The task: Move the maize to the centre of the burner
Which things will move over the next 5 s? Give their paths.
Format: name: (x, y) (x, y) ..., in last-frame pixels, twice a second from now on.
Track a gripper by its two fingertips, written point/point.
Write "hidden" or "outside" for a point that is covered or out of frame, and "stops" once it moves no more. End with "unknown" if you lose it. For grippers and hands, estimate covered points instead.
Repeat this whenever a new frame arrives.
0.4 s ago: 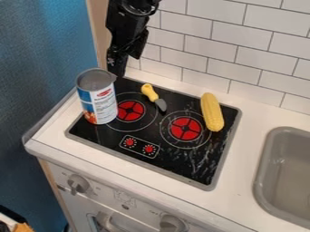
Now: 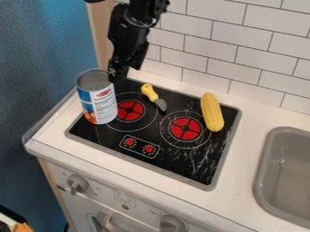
yellow toy corn cob: (212, 112) (212, 112) (212, 112) (212, 112) (212, 112) (217, 112) (217, 108) (199, 101) (163, 119) (144, 131) (145, 129)
black robot gripper: (118, 89)/(137, 69) (149, 89)/(170, 72) (180, 90)/(203, 75) (198, 100)/(225, 91) (201, 114)/(230, 108) (207, 120)/(232, 115) (207, 118)/(231, 111) (187, 111)/(211, 100) (155, 132)/(173, 115) (139, 146)/(153, 126) (141, 143)/(153, 124)

